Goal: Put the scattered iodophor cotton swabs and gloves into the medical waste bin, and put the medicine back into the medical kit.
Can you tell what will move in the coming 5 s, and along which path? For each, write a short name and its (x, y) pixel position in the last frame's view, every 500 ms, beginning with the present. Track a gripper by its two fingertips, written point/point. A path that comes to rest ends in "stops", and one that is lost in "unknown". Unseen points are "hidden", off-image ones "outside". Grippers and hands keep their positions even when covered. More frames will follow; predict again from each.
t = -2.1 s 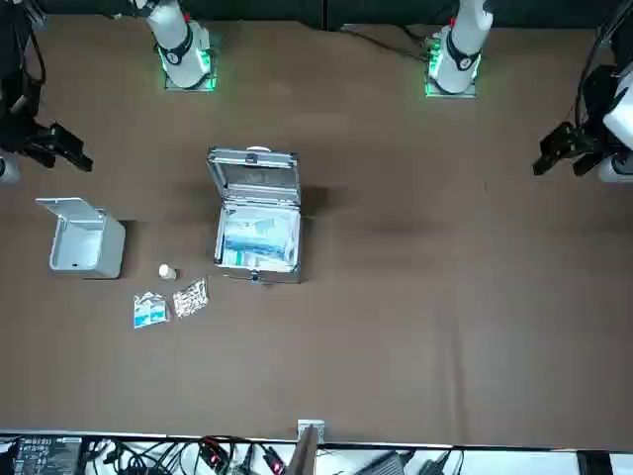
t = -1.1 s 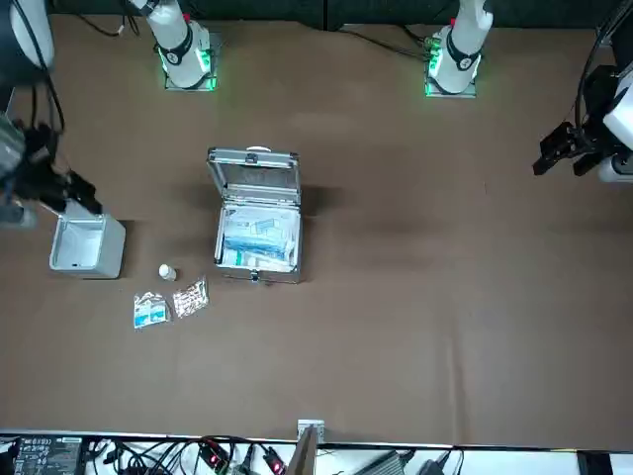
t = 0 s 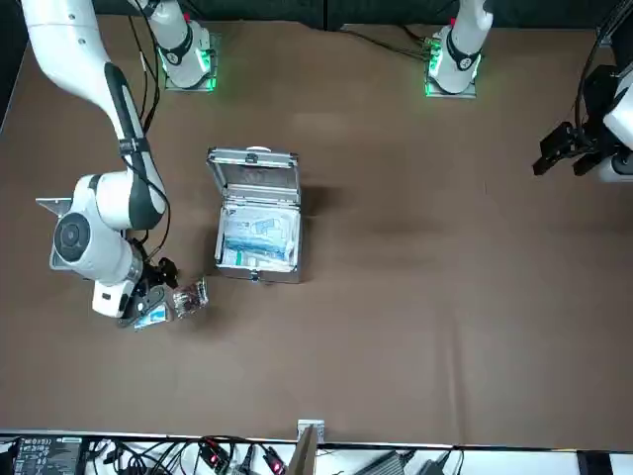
blue and white glove packet: (150, 310) hidden hidden hidden hidden hidden hidden hidden (121, 297) (85, 277) (72, 242)
left gripper: (175, 284)/(152, 292) (173, 290)/(152, 299) (170, 295)/(151, 306) (168, 300)/(151, 312) (165, 302)/(154, 311) (161, 305)/(157, 308) (157, 302)/(153, 305) (153, 299)/(149, 302) (130, 286)/(126, 289) (98, 265)/(94, 269) (76, 234)/(74, 237)

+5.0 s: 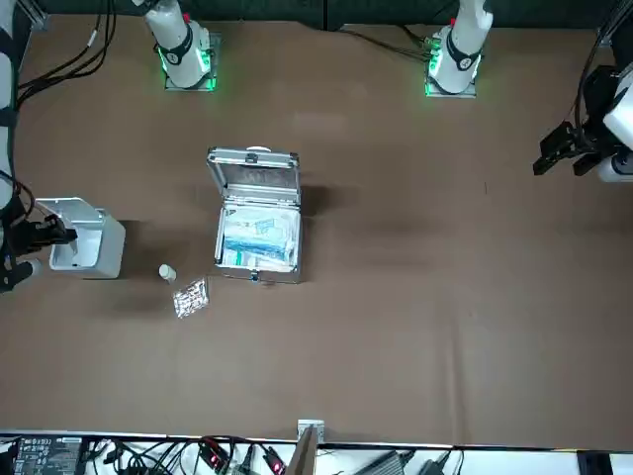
blue and white glove packet: (72, 242) (81, 244) hidden hidden hidden (93, 251) stops
left gripper: (76, 234)/(74, 237) (83, 233)/(72, 241) (111, 246)/(96, 255) (140, 259)/(121, 268) (172, 272)/(160, 281) (204, 285)/(202, 294) (211, 285)/(208, 295) (212, 283)/(208, 295) (213, 285)/(210, 293) stops

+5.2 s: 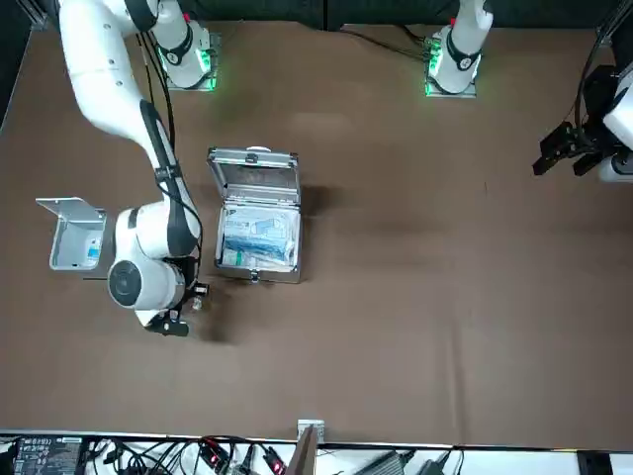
clear bag of cotton swabs: (188, 300) (170, 299) (137, 285) (112, 275) (85, 252) (74, 238) (85, 244) (93, 252) hidden hidden hidden
left gripper: (208, 288)/(207, 294) (187, 282)/(186, 288) (153, 266)/(152, 271) (126, 257)/(125, 262) (96, 234)/(95, 239) (82, 220)/(81, 225) (86, 218)/(85, 223) (106, 229)/(105, 236) (142, 251)/(142, 260) (169, 266)/(169, 278) (175, 267)/(174, 280)

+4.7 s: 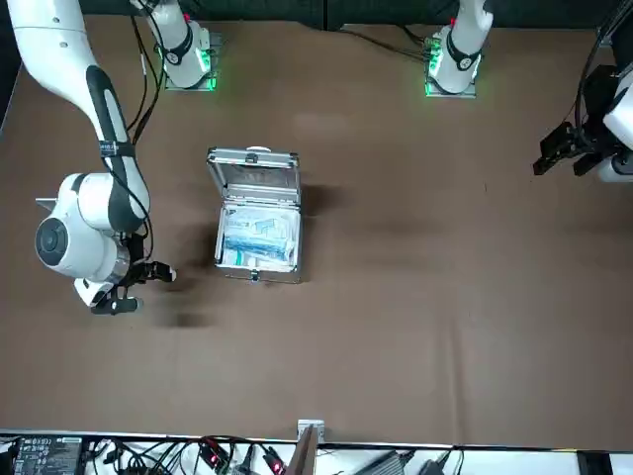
small white medicine bottle: (167, 272) (167, 272) (167, 272) (167, 272) (165, 272) (165, 271) (181, 270) (224, 259) (253, 245) (262, 249) (262, 255)
left gripper: (172, 267)/(172, 280) (176, 266)/(175, 280) (178, 265)/(177, 278) (175, 265)/(176, 277) (171, 264)/(173, 277) (170, 262)/(173, 276) (187, 262)/(189, 277) (230, 249)/(230, 264) (260, 235)/(258, 250) (271, 237)/(267, 254) (271, 244)/(268, 261)

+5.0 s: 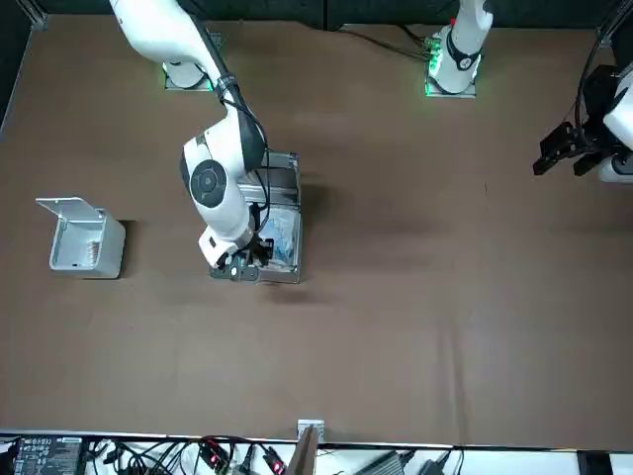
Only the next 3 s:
left gripper: (271, 244)/(268, 261) (272, 244)/(269, 265) (253, 245)/(250, 266) (187, 232)/(184, 254) (155, 202)/(139, 215) (124, 172)/(94, 177) (103, 151)/(63, 151)

